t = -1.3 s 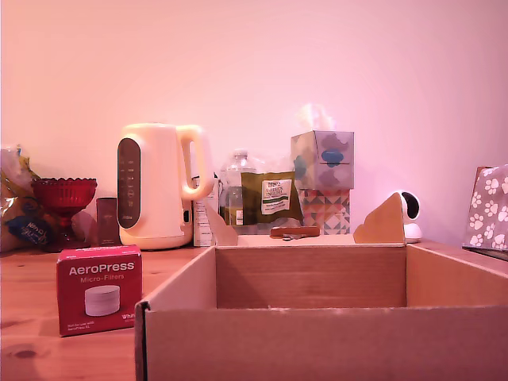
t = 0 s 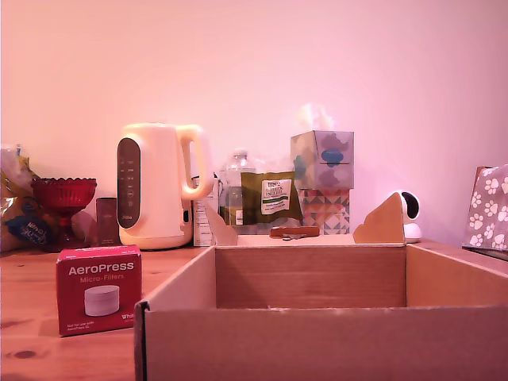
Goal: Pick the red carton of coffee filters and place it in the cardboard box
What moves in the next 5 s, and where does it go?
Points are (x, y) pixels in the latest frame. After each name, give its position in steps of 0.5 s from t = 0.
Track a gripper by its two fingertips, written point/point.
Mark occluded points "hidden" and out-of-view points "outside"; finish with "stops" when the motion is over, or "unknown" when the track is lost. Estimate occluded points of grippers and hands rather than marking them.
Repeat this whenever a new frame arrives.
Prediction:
red AeroPress coffee filter carton: (99, 291) (99, 291) (99, 291) (99, 291) (101, 289) (106, 291) (92, 208) (122, 120) (283, 135) (328, 228) (318, 254)
black robot gripper: outside outside outside (76, 211)/(63, 205) (105, 260)/(95, 248) (110, 302)/(109, 288) (98, 215)/(95, 208) (125, 125)/(121, 125) (291, 142)/(278, 142) (339, 239)/(325, 233) (306, 204)/(290, 199)

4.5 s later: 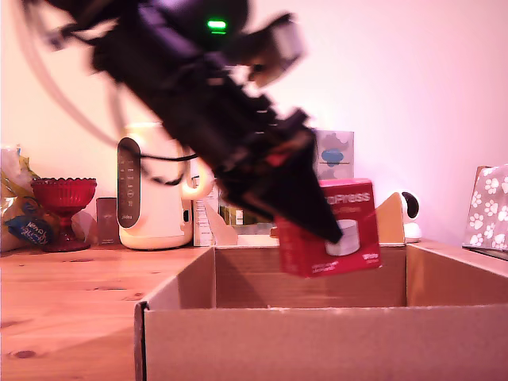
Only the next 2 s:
red AeroPress coffee filter carton: (328, 228) (318, 254) (308, 280) (302, 296) (302, 296)
black robot gripper: (339, 239)/(325, 233) (306, 204)/(290, 199) (273, 169)/(256, 165) (197, 143)/(182, 141) (56, 133)/(46, 133)

